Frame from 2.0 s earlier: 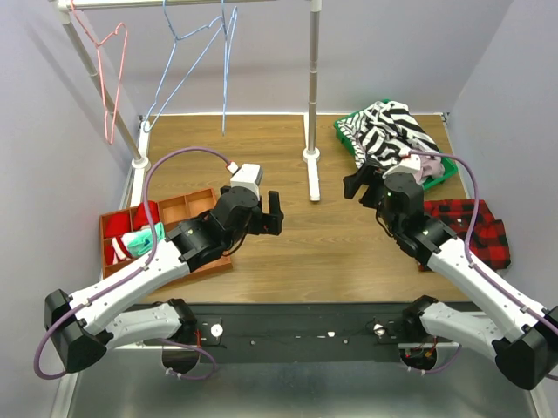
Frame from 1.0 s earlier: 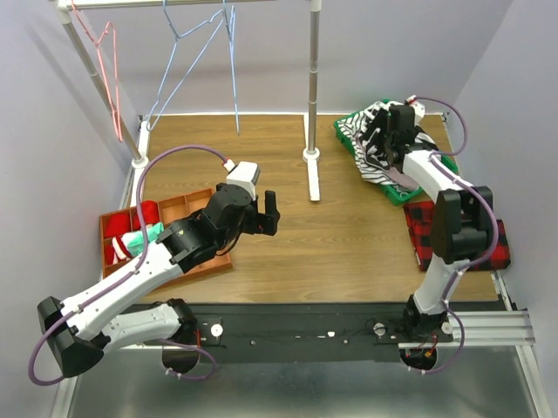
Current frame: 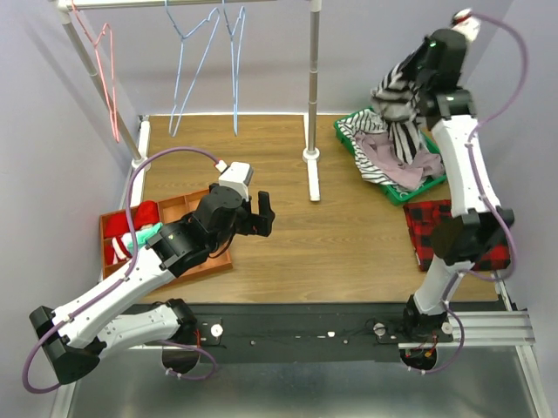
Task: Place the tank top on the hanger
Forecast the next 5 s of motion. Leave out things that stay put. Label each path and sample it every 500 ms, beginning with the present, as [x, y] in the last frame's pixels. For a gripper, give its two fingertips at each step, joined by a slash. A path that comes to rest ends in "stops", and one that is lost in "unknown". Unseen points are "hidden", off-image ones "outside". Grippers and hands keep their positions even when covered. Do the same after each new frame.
black-and-white striped tank top: [401, 104] [384, 118] [351, 183] [313, 233] [304, 260] [304, 260] [307, 253] [303, 218] [293, 174] [297, 211] [297, 211]
light blue wire hanger: [236, 59] [228, 68] [233, 62] [231, 65] stops
robot's left gripper: [243, 208]/[273, 214] [241, 205]/[271, 209] [243, 201]/[272, 202] [244, 213]/[271, 212] [232, 228]/[255, 220] [236, 230]/[247, 226] [244, 228]/[244, 228] [246, 143]/[246, 143] [256, 232]/[269, 233] [264, 234]/[271, 235] [260, 245]/[275, 247]
robot's right gripper: [409, 59]/[409, 59] [409, 52]/[409, 52] [344, 124]/[344, 124] [347, 250]/[358, 257] [327, 214]/[342, 218] [291, 209]/[307, 209] [288, 226]/[289, 226] [302, 137]/[302, 137] [324, 242]/[340, 241] [316, 214]/[332, 213] [311, 191]/[326, 190]

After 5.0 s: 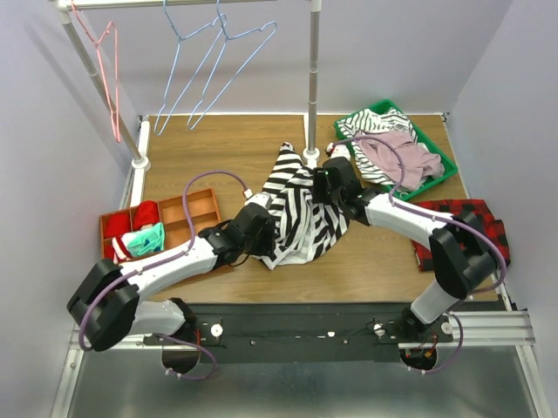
black-and-white striped tank top: [297, 211] [297, 211] [298, 209] [309, 161] [314, 181] [314, 233] stops
robot's left gripper: [260, 243]/[275, 246] [267, 249]/[278, 252] [269, 245]/[269, 245] [265, 151]/[265, 151] [271, 128]/[271, 128] [270, 204]/[270, 204] [260, 171]/[281, 174] [200, 62]/[226, 62] [207, 71]/[225, 74] [213, 80]/[224, 82] [220, 83]/[220, 83]
robot's right gripper: [312, 192]/[328, 191] [300, 196]/[315, 194] [313, 197]/[313, 197] [361, 111]/[361, 111] [374, 100]/[374, 100] [341, 192]/[356, 192] [335, 176]/[358, 178] [334, 173]/[357, 175] [331, 174]/[352, 175] [329, 180]/[351, 181] [329, 180]/[351, 180]

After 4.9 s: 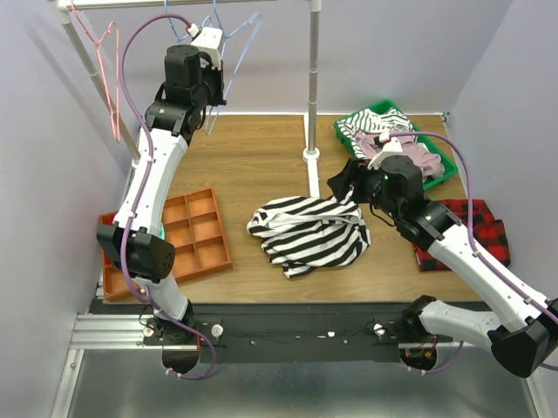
black-and-white striped tank top: [311, 233] [311, 233] [311, 233] [312, 232] [313, 232] [313, 232] [313, 232] [314, 231] [315, 230] [322, 228] [323, 228]
light blue wire hanger: [228, 61] [228, 46] [243, 79] [275, 161] [282, 220] [283, 233] [290, 229] [295, 225] [301, 214] [307, 212] [312, 210]
robot's left gripper: [220, 83]/[220, 83] [218, 70]/[218, 70] [221, 97]/[221, 97] [267, 188]/[267, 188] [256, 235]/[256, 235] [262, 252]/[262, 252] [269, 243]/[269, 243] [272, 238]/[272, 238] [282, 226]/[282, 226] [292, 225]/[292, 225] [295, 228]/[295, 228]
robot's right gripper: [329, 181]/[351, 180] [330, 180]/[352, 180] [333, 179]/[354, 179] [351, 210]/[366, 212] [358, 225]/[368, 227] [353, 220]/[363, 222] [357, 214]/[357, 214] [355, 209]/[355, 209] [352, 198]/[352, 198] [360, 179]/[360, 179] [356, 181]/[356, 181]

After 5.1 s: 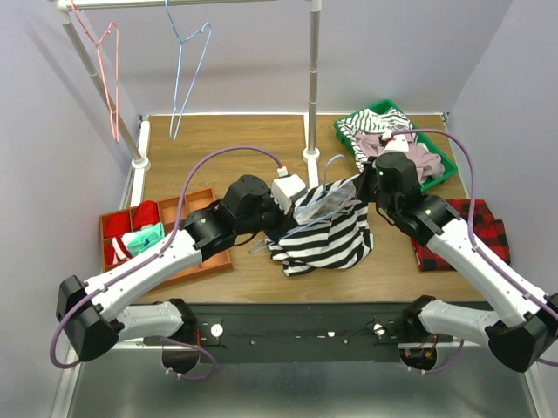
light blue wire hanger: [313, 210] [320, 202] [325, 199] [330, 197] [331, 202] [335, 213] [334, 222] [334, 224] [337, 229] [331, 218] [329, 219]
robot's left gripper: [298, 223]/[298, 223] [319, 212]/[319, 212] [327, 207]/[327, 207] [325, 209]/[325, 209] [325, 211]/[325, 211] [324, 205]/[331, 212] [295, 200]/[305, 202] [257, 211]/[271, 207] [270, 209]/[271, 208] [271, 202]/[271, 202] [264, 212]/[279, 210]
robot's right gripper: [356, 180]/[356, 180] [356, 184]/[368, 185] [344, 179]/[357, 178] [344, 172]/[356, 171] [341, 172]/[350, 171] [350, 176]/[350, 176] [352, 189]/[352, 189] [354, 190]/[354, 190] [354, 190]/[354, 190] [353, 177]/[353, 177] [350, 181]/[350, 181]

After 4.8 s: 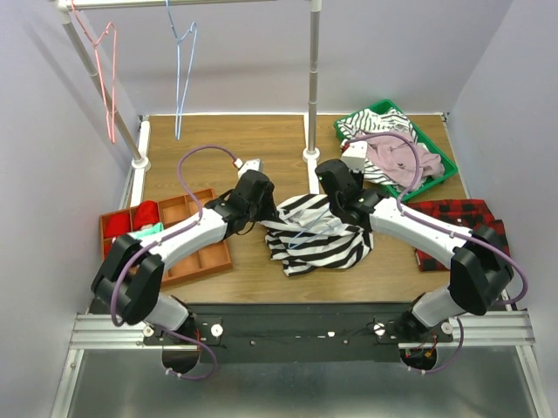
black-and-white striped tank top: [318, 233] [319, 233] [317, 241] [314, 246] [315, 248] [315, 248] [315, 248] [315, 247] [315, 242] [316, 236] [320, 215]
light blue wire hanger: [330, 219] [329, 220] [320, 223] [316, 227] [316, 232] [316, 233] [316, 233] [316, 228] [316, 207] [316, 194] [318, 170]
robot's left gripper: [262, 210]/[275, 208] [274, 216]/[274, 216] [272, 241]/[272, 241] [271, 259]/[271, 259] [273, 252]/[275, 252] [267, 248]/[279, 250] [274, 251]/[278, 251] [281, 239]/[281, 239] [286, 229]/[286, 229] [293, 206]/[296, 206] [283, 179]/[297, 181]
robot's right gripper: [351, 180]/[351, 180] [345, 183]/[345, 183] [340, 182]/[340, 182] [344, 182]/[344, 182] [352, 193]/[352, 193] [353, 193]/[353, 193] [353, 194]/[353, 194] [350, 189]/[350, 189] [341, 164]/[342, 164] [338, 151]/[338, 151] [343, 127]/[343, 127]

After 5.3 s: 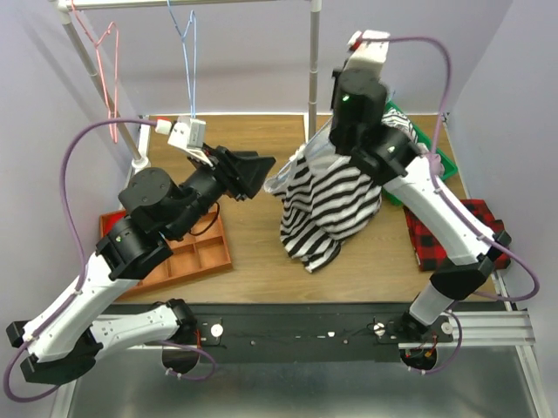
black-and-white striped tank top: [326, 190] [330, 166] [322, 188] [321, 189] [319, 189] [311, 199] [292, 187] [267, 168] [249, 154] [259, 156] [260, 135]
light blue wire hanger: [323, 145] [332, 124] [317, 152] [313, 157] [309, 156] [299, 165] [282, 151] [258, 129] [245, 111] [262, 103] [259, 71]
robot's left gripper: [258, 152]/[274, 157] [251, 133]/[273, 142] [273, 151]/[290, 164] [289, 170]/[301, 181] [294, 177]/[294, 177] [284, 187]/[284, 187] [267, 196]/[267, 196] [220, 143]/[220, 143] [223, 165]/[223, 165] [248, 147]/[248, 147] [250, 101]/[250, 101]
robot's right gripper: [353, 80]/[353, 80] [376, 39]/[376, 39] [333, 81]/[333, 81] [328, 84]/[329, 84] [326, 87]/[327, 87] [302, 104]/[325, 100] [312, 139]/[347, 128] [330, 139]/[366, 132] [328, 138]/[365, 133] [320, 159]/[354, 154] [319, 172]/[352, 167]

